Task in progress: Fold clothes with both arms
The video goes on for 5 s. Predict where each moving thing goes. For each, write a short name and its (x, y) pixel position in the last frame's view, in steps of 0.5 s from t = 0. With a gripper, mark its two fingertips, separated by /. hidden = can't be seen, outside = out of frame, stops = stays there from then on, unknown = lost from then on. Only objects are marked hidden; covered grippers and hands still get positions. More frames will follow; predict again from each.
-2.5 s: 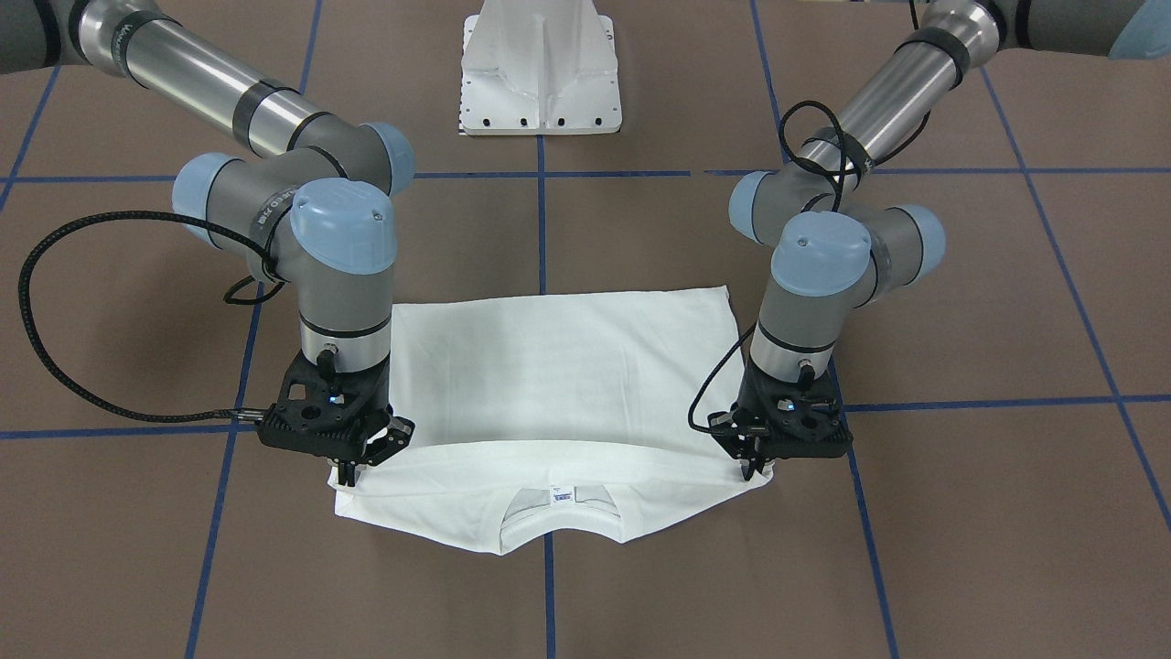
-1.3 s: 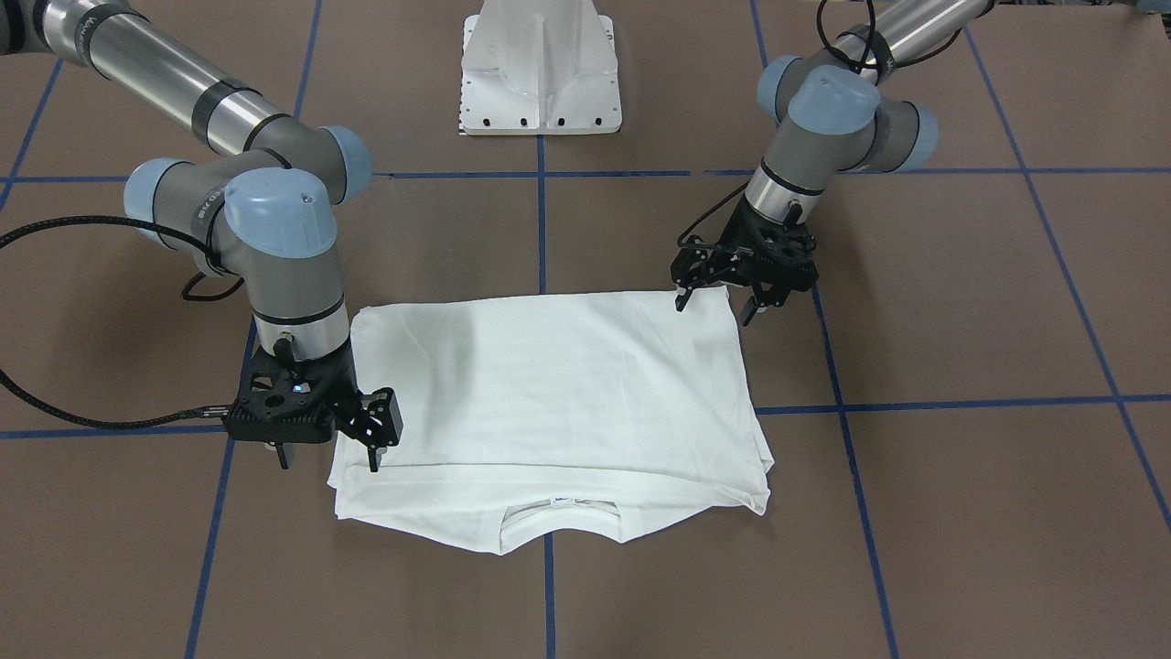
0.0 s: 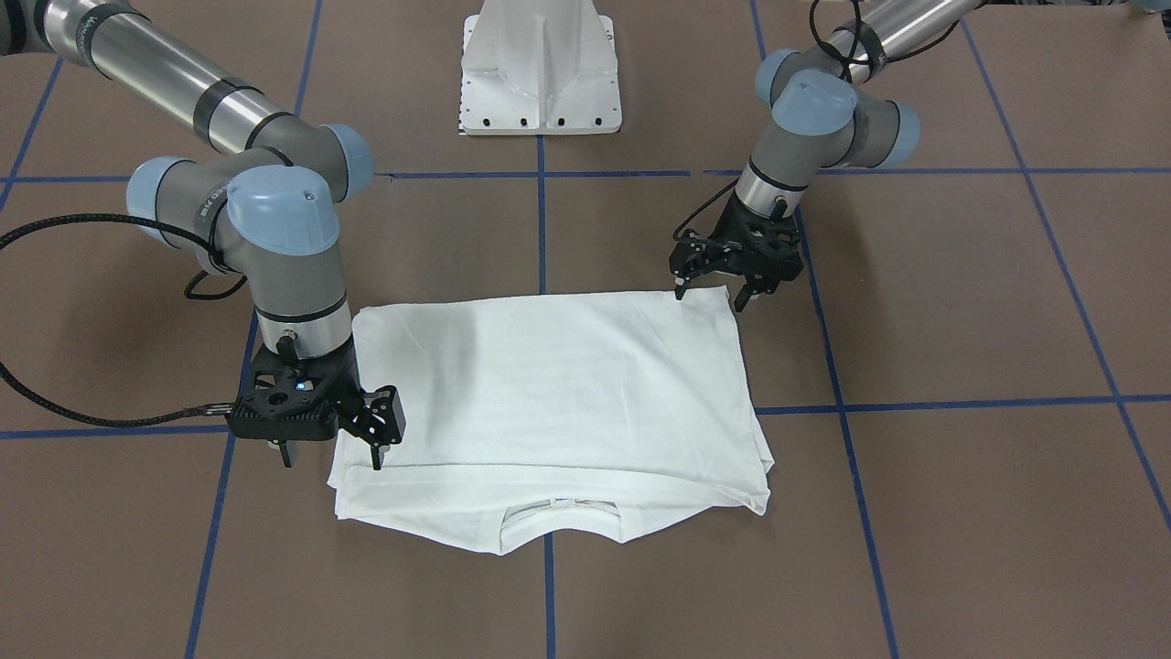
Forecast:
white T-shirt: (554, 414) (555, 414) (556, 414) (612, 430) (685, 452) (743, 469) (751, 473) stops
robot's left gripper: (733, 309)/(679, 297) (728, 310)/(687, 301) (709, 307)/(707, 306) (779, 317)/(777, 316) (913, 446)/(910, 445) (954, 579)/(950, 579) (990, 584)/(937, 574) (1016, 546)/(928, 528) (1022, 531)/(935, 515) stops
robot's right gripper: (377, 465)/(297, 462) (378, 464)/(298, 461) (378, 463)/(299, 461) (384, 461)/(304, 459) (404, 446)/(325, 446) (420, 434)/(341, 436) (488, 439)/(410, 436) (610, 449)/(536, 445) (634, 462)/(569, 459) (619, 460)/(570, 460) (615, 459)/(574, 458)

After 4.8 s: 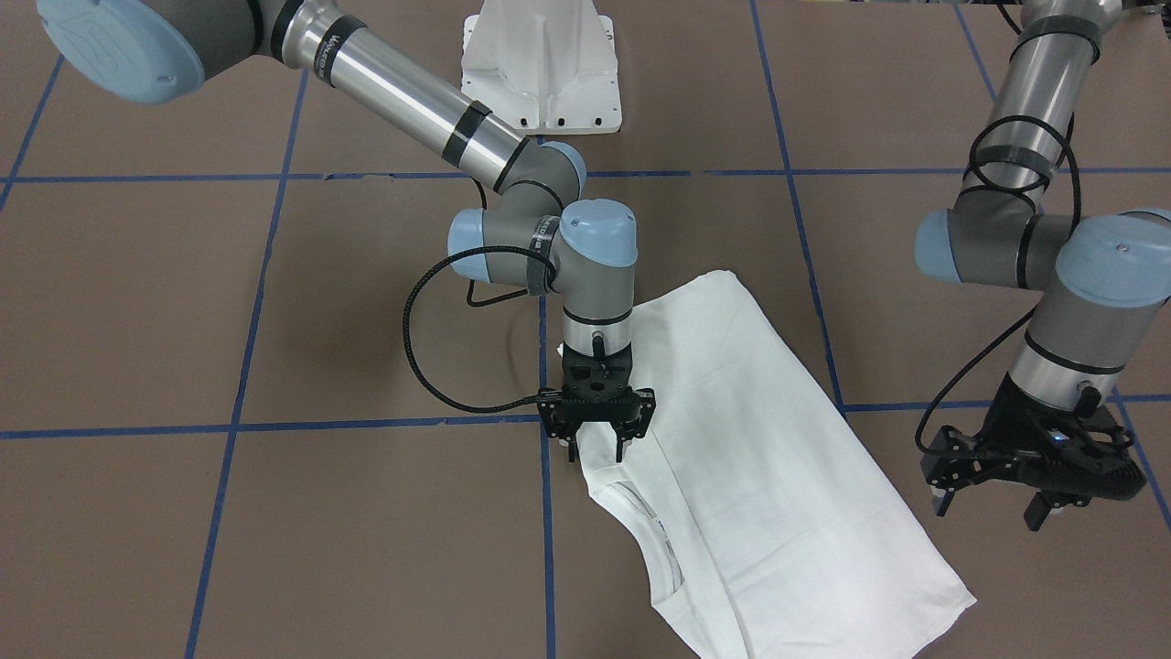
white T-shirt: (754, 474) (754, 474) (754, 474) (717, 462) (642, 437) (602, 422) (594, 416) stops
robot's left gripper: (1025, 524)/(939, 510) (1025, 524)/(939, 510) (1026, 521)/(940, 508) (1025, 507)/(940, 494) stops
robot's right gripper: (618, 458)/(572, 458) (611, 459)/(575, 459) (593, 462)/(590, 462) (579, 453)/(577, 453) (510, 357)/(508, 357) (476, 303)/(473, 303) (523, 295)/(476, 299) (580, 367)/(512, 367) (560, 413)/(493, 412) (531, 419)/(465, 419) (519, 419)/(454, 419)

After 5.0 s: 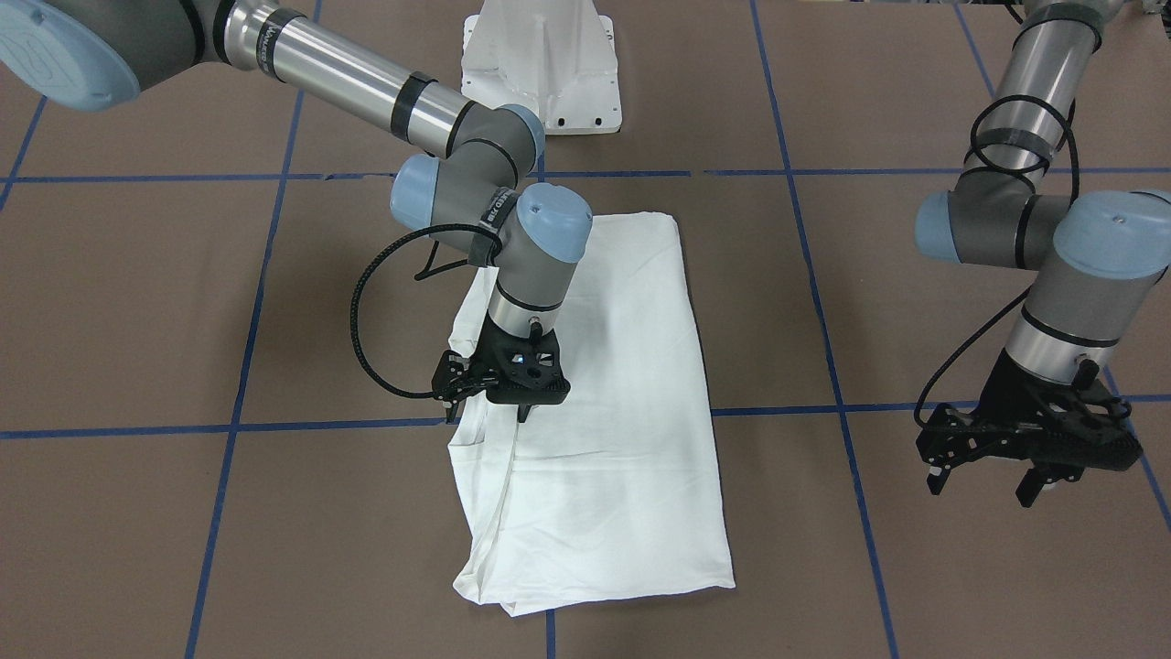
white T-shirt: (591, 414) (589, 414) (587, 414) (585, 414) (585, 414) (585, 414) (576, 415) (564, 416) (560, 416) stops
robot's right gripper: (517, 419)/(453, 418) (499, 417)/(435, 419) (447, 418)/(380, 421) (427, 406)/(356, 411) (517, 412)/(447, 411) (517, 421)/(451, 419) (483, 413)/(418, 410) (422, 409)/(355, 410) (422, 384)/(351, 387) (499, 318)/(434, 314) (496, 295)/(435, 284)

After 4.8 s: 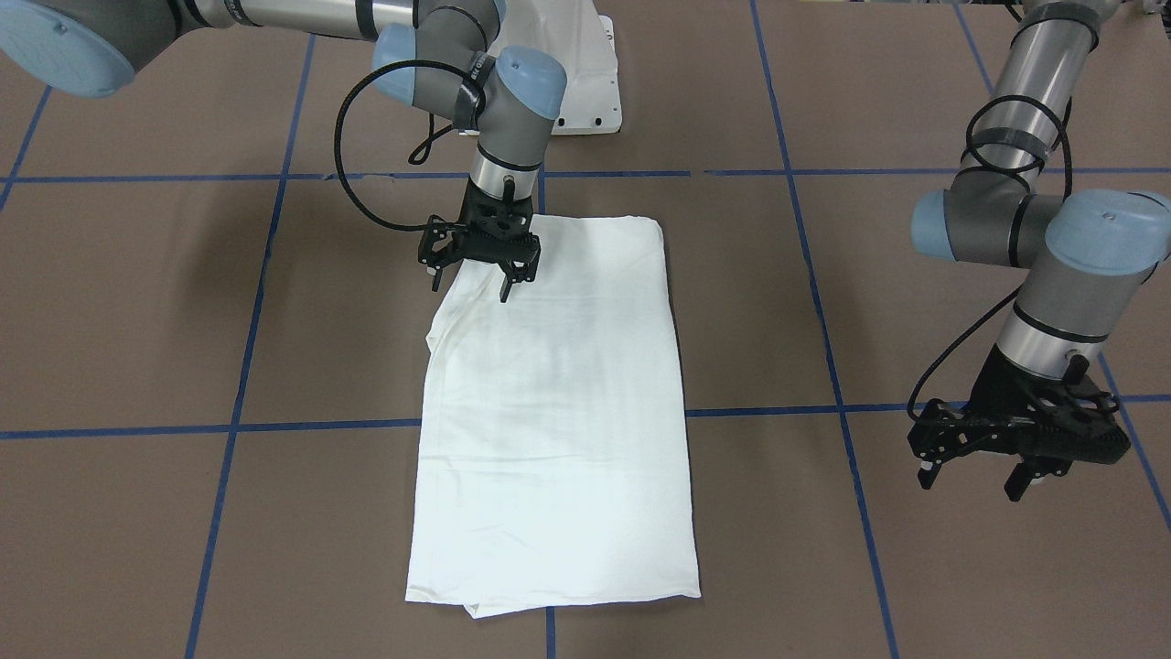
robot's left gripper: (1006, 496)/(925, 484) (1005, 495)/(924, 483) (1002, 494)/(922, 482) (1002, 494)/(921, 481) (1001, 493)/(920, 481) (958, 444)/(883, 426) (821, 296)/(760, 279) (694, 238)/(645, 228) (664, 248)/(617, 241) stops
robot's right gripper: (500, 300)/(438, 291) (496, 299)/(435, 287) (484, 311)/(422, 295) (449, 305)/(388, 284) (393, 278)/(330, 255) (430, 253)/(360, 241) (431, 233)/(369, 241) (417, 219)/(364, 227) stops

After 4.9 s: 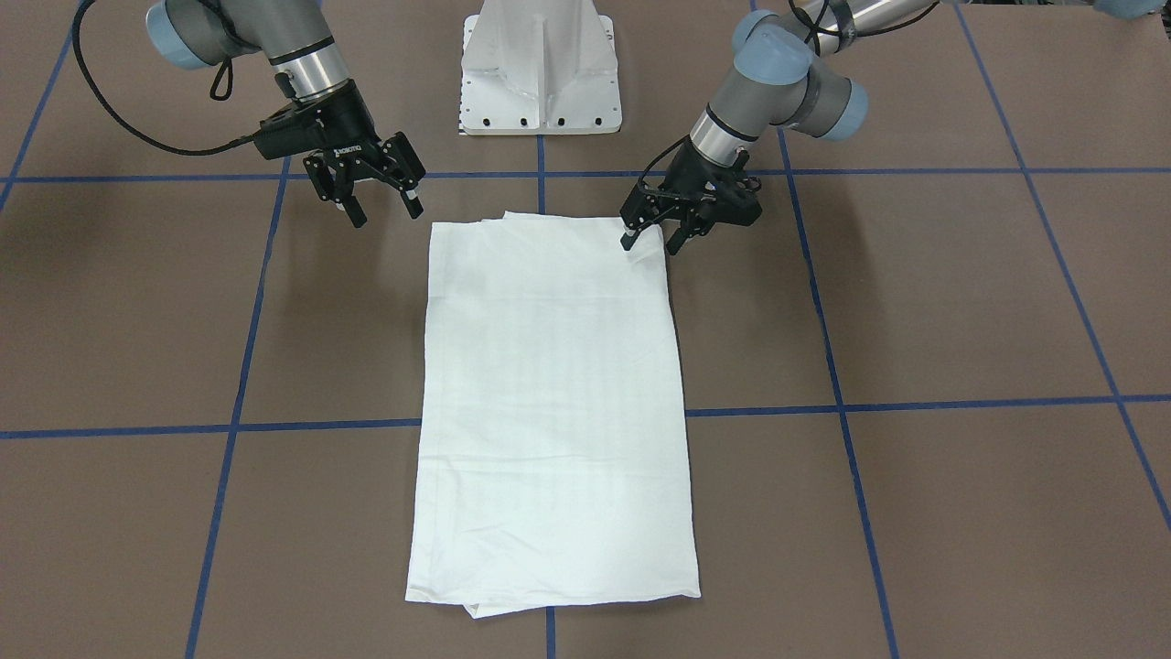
white T-shirt: (553, 416) (553, 416) (553, 416) (553, 416) (553, 416) (553, 416) (553, 416) (553, 416) (553, 416) (553, 403) (552, 362)
robot's left gripper: (669, 252)/(624, 247) (654, 252)/(629, 249) (650, 249)/(626, 246) (638, 247)/(635, 247) (637, 248)/(635, 247) (636, 247)/(634, 246) (636, 246)/(634, 246) (636, 246)/(634, 245) (635, 245)/(633, 245) (630, 238)/(629, 238) (623, 182)/(621, 182)
robot's right gripper: (417, 218)/(365, 227) (416, 219)/(364, 227) (418, 218)/(365, 226) (453, 215)/(403, 215) (510, 217)/(470, 205) (521, 228)/(483, 211) (530, 233)/(493, 215) (533, 235)/(500, 219) (523, 236)/(512, 230) (514, 231)/(513, 230) (499, 145)/(498, 144)

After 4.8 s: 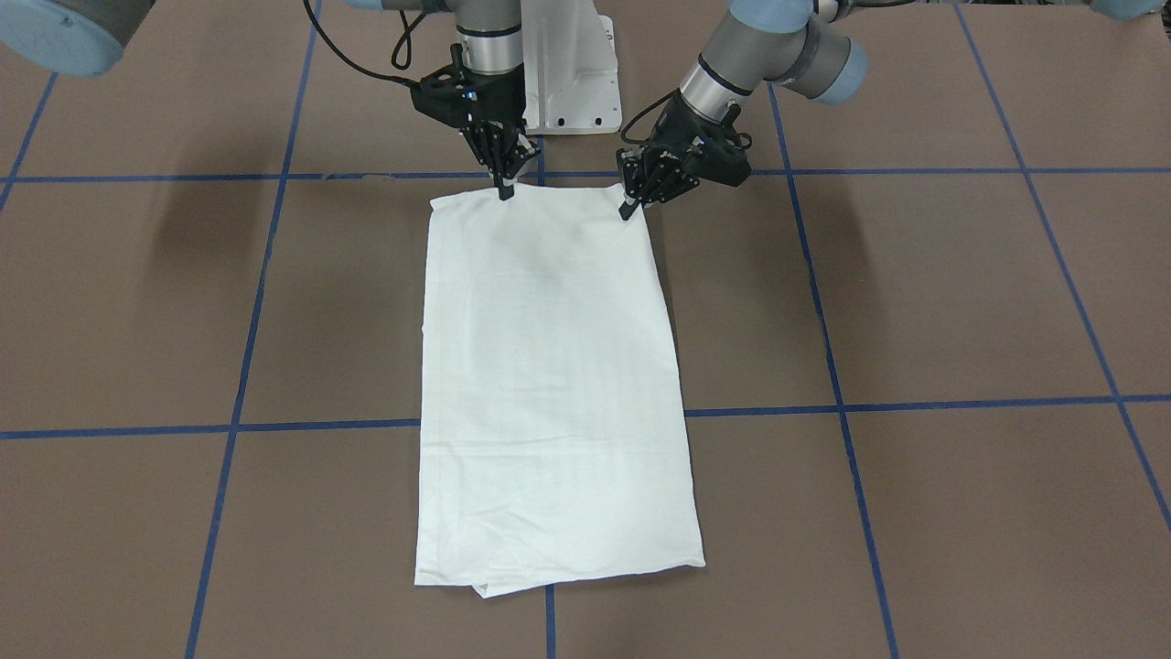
white T-shirt: (553, 392) (550, 330) (549, 296) (548, 325) (547, 353) (547, 367) stops
robot's left gripper: (625, 219)/(624, 219) (625, 135)/(622, 134) (631, 151)/(629, 150) (640, 246)/(637, 246) (650, 345)/(648, 344) (658, 391)/(655, 391) (694, 395)/(647, 389) (730, 386)/(663, 370) (715, 372)/(651, 355) (698, 381)/(635, 366) (693, 422)/(627, 414)
robot's right gripper: (506, 202)/(505, 201) (492, 104)/(491, 103) (482, 130)/(480, 129) (491, 217)/(489, 217) (498, 316)/(495, 315) (486, 353)/(484, 352) (519, 375)/(478, 361) (537, 370)/(472, 350) (538, 363)/(470, 347) (530, 364)/(462, 348) (525, 367)/(457, 352)

